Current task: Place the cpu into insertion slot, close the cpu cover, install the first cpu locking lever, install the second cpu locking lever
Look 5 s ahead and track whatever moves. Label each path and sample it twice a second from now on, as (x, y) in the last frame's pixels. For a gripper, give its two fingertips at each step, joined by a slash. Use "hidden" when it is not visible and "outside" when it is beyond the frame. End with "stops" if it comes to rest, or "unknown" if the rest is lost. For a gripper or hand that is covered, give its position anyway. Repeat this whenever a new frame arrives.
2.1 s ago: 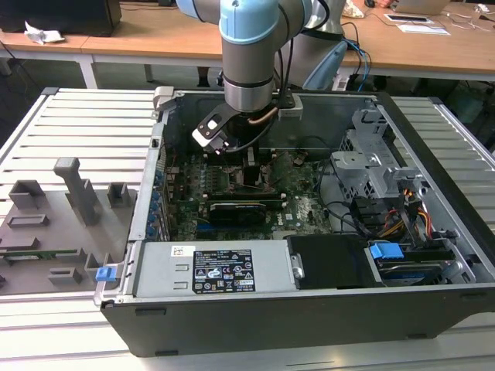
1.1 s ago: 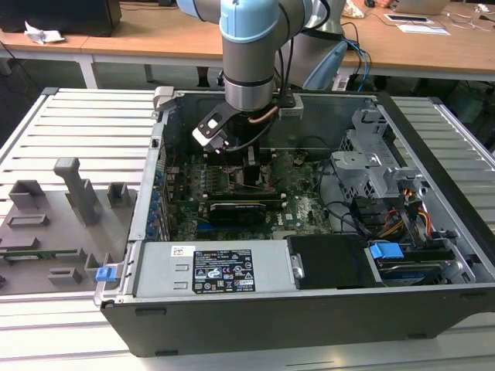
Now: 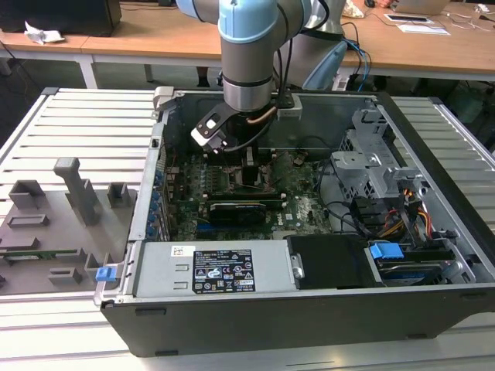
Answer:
gripper: (249, 188)/(248, 173) (249, 188)/(248, 173) (250, 188)/(248, 171) (250, 188)/(248, 170) (250, 186)/(249, 168) (250, 183)/(249, 172) (250, 178)/(250, 177) (250, 178)/(250, 177) stops

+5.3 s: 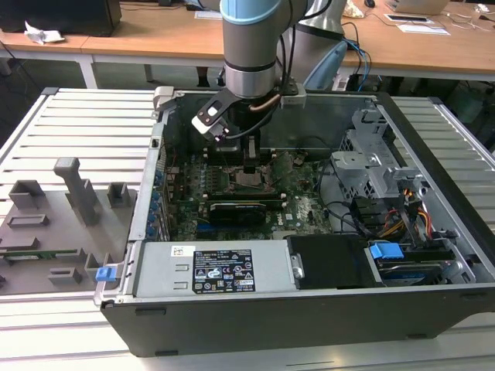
gripper: (250, 173)/(250, 173) (250, 172)/(250, 172) (251, 170)/(250, 170) (251, 170)/(251, 169) (251, 169)/(251, 169) (251, 168)/(251, 167) (251, 166)/(251, 166) (251, 165)/(251, 165) (251, 163)/(251, 163) (252, 160)/(251, 160) (252, 155)/(252, 155)

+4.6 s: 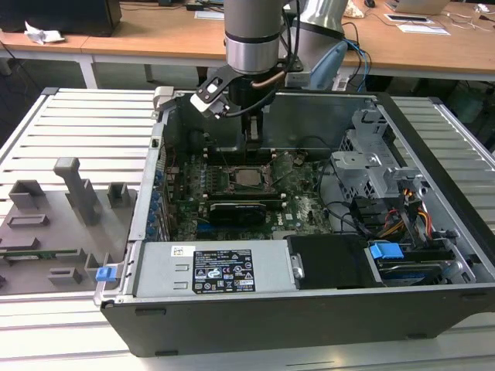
gripper: (252, 159)/(252, 158) (252, 155)/(252, 155) (252, 157)/(252, 157) (257, 157)/(257, 157) (264, 157)/(264, 157) (269, 157)/(269, 157) (274, 157)/(274, 156) (276, 156)/(276, 156) (279, 157)/(279, 156) (282, 157)/(282, 156) (286, 157)/(286, 156)

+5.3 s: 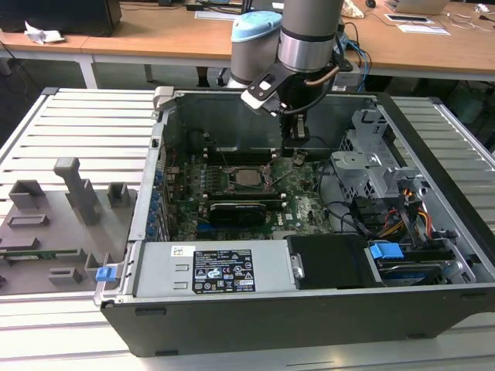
gripper: (287, 157)/(287, 156) (289, 157)/(289, 156) (294, 157)/(294, 156) (298, 156)/(298, 156) (300, 157)/(300, 157) (301, 158)/(301, 158) (302, 160)/(302, 160) (301, 162)/(301, 162) (297, 163)/(297, 162) (294, 163)/(294, 162) (293, 163)/(293, 162)

